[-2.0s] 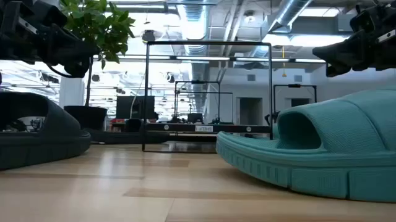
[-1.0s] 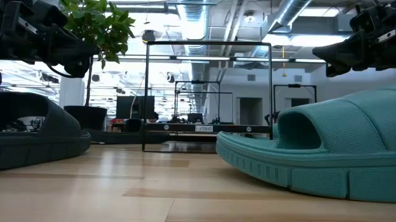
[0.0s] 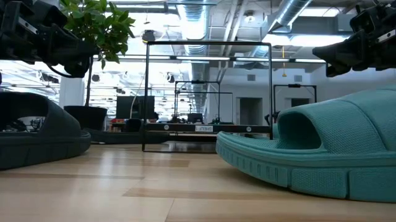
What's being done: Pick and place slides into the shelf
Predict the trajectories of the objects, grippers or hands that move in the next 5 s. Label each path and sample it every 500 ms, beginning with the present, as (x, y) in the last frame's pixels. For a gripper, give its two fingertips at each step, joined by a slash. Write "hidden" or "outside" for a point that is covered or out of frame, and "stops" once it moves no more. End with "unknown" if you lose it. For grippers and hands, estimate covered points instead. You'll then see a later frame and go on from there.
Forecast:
robot's left gripper: (99, 50)/(99, 50) (99, 50)/(99, 50) (99, 50)/(99, 50) (104, 51)/(104, 51) outside outside (106, 16)/(106, 16) (105, 39)/(105, 39) (93, 20)/(93, 20) outside outside

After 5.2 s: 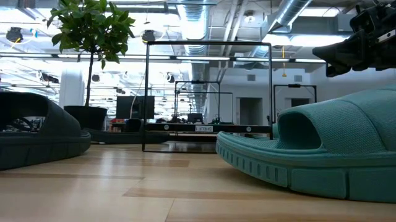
robot's left gripper: outside outside outside outside (94, 36)/(94, 36) (104, 71)/(104, 71) (100, 91)/(100, 91) (96, 99)/(96, 99) (98, 115)/(98, 115) (103, 128)/(103, 128) (96, 128)/(96, 128)

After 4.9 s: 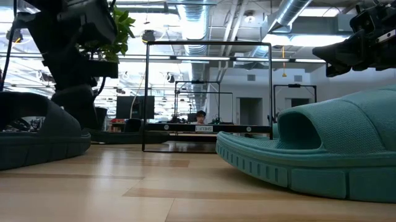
black slide sandal: (123, 134) (123, 134) (123, 134) (123, 134) (122, 134) (120, 133) (112, 131) (101, 128) (108, 112) (129, 102) (152, 94)
robot's left gripper: (97, 128)/(97, 128) (102, 123)/(102, 125) (102, 118)/(97, 123) (97, 128)/(89, 135) (88, 143)/(81, 150) (83, 148)/(82, 149) (70, 140)/(69, 140) (54, 130)/(54, 130) (55, 119)/(54, 119) (77, 95)/(76, 96) (103, 87)/(103, 87)

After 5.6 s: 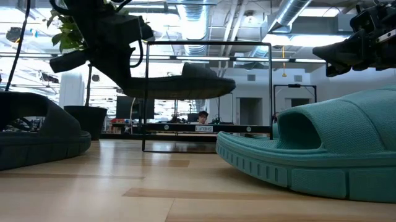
black slide sandal: (180, 84) (185, 83) (191, 81) (194, 80) (197, 81) (198, 82) (198, 82) (196, 85) (194, 89) (196, 92) (197, 95)
robot's left gripper: (129, 90)/(129, 90) (139, 89)/(138, 89) (136, 89)/(136, 89) (139, 88)/(138, 88) (143, 89)/(142, 89) (144, 89)/(143, 90) (144, 90)/(143, 90) (138, 97)/(137, 98) (136, 100)/(136, 100) (137, 102)/(136, 103) (139, 103)/(139, 103)

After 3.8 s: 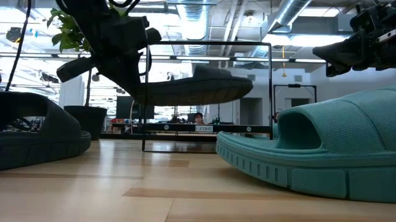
black slide sandal: (194, 88) (195, 91) (197, 94) (198, 96) (199, 97) (200, 99) (199, 103) (199, 107) (199, 109) stops
robot's left gripper: (140, 96)/(139, 97) (136, 103)/(136, 103) (137, 103)/(136, 103) (140, 103)/(139, 103) (140, 103)/(139, 104) (142, 102)/(140, 104) (143, 102)/(138, 105) (145, 101)/(136, 106) (145, 100)/(134, 107) (137, 103)/(125, 110) (130, 106)/(120, 112)

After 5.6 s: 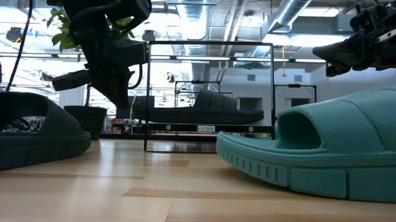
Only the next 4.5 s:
robot's left gripper: (126, 111)/(125, 111) (102, 106)/(102, 106) (75, 62)/(75, 62) outside outside outside outside outside outside outside

